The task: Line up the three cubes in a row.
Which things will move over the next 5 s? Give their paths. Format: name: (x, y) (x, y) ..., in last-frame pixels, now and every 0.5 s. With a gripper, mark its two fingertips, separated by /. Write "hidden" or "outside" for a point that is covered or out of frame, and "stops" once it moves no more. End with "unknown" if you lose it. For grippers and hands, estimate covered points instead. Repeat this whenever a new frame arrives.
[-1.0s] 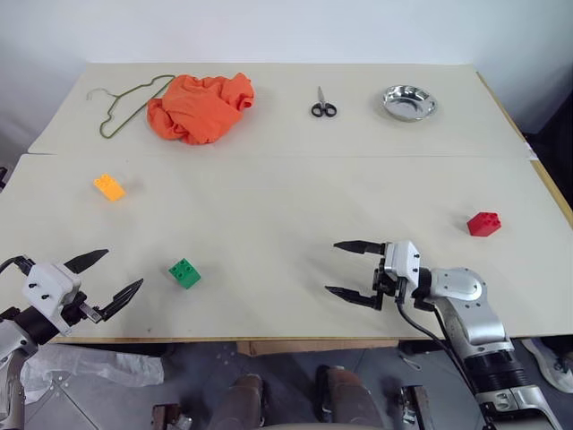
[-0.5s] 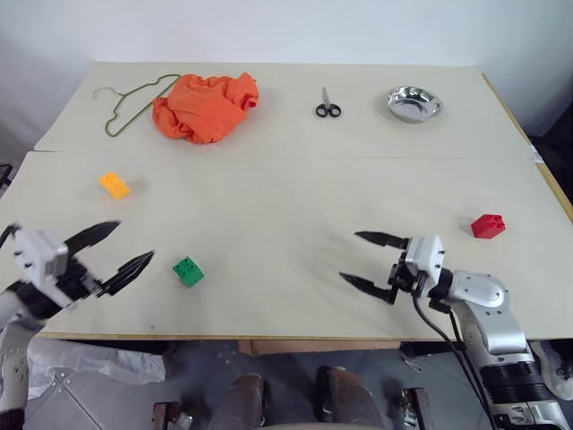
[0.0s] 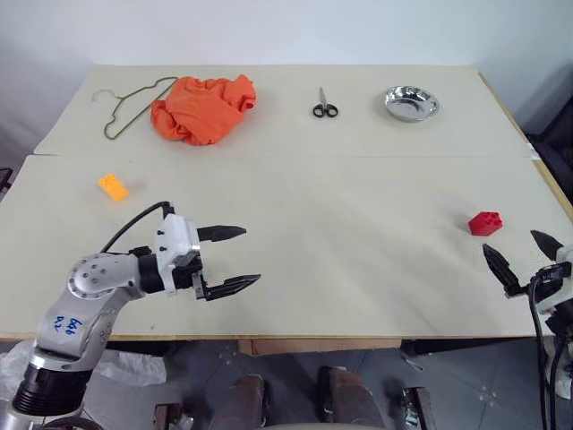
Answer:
red toy block: (485, 224) (486, 224) (481, 225) (345, 221) (310, 237) (308, 237) (309, 237) (311, 236) stops
green toy block: hidden hidden hidden (184, 274) (186, 272) (184, 274) (186, 272) (202, 263) (224, 252) (246, 241) (260, 236)
left gripper: (247, 231)/(261, 275) (252, 231)/(266, 275) (250, 229)/(265, 272) (233, 222)/(251, 265) (229, 223)/(250, 264) (120, 239)/(154, 270) (76, 300)/(112, 319) (133, 279)/(160, 301) (187, 257)/(204, 277) (241, 234)/(247, 253) (261, 223)/(264, 247)
right gripper: (531, 230)/(483, 244) (512, 188)/(469, 195) (483, 218)/(466, 228) (340, 213)/(333, 233) (306, 228)/(302, 249) (329, 201)/(326, 240) (343, 232)/(345, 280) (352, 242)/(354, 291) (357, 243)/(356, 292) (362, 244)/(359, 293) (365, 246)/(361, 295)

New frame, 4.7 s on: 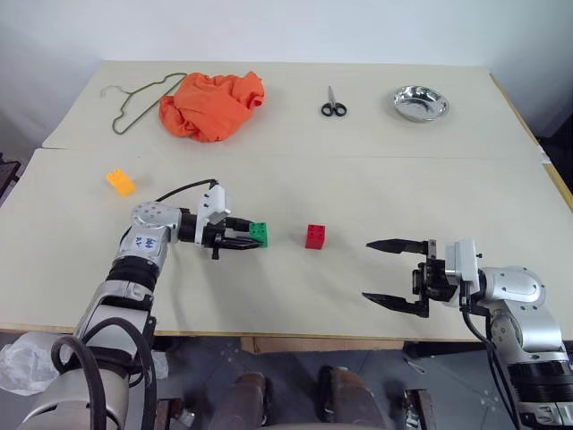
yellow toy block: (121, 182) (119, 182) (115, 184) (110, 186) (111, 186) (114, 188) (127, 204) (140, 219) (175, 233) (210, 235) (209, 234)
left gripper: (259, 225)/(263, 244) (263, 221)/(264, 249) (217, 217)/(227, 251) (83, 229)/(124, 244) (74, 207)/(111, 207) (84, 192)/(110, 179) (108, 201)/(128, 200) (132, 211)/(145, 221) (174, 222)/(181, 240) (210, 224)/(213, 242) (209, 216)/(211, 245)
right gripper: (365, 245)/(362, 294) (365, 247)/(360, 296) (354, 242)/(350, 292) (331, 222)/(326, 270) (331, 215)/(324, 263) (330, 212)/(321, 260) (337, 216)/(328, 263) (345, 221)/(334, 267) (355, 228)/(345, 273) (369, 239)/(357, 284) (371, 239)/(359, 285)

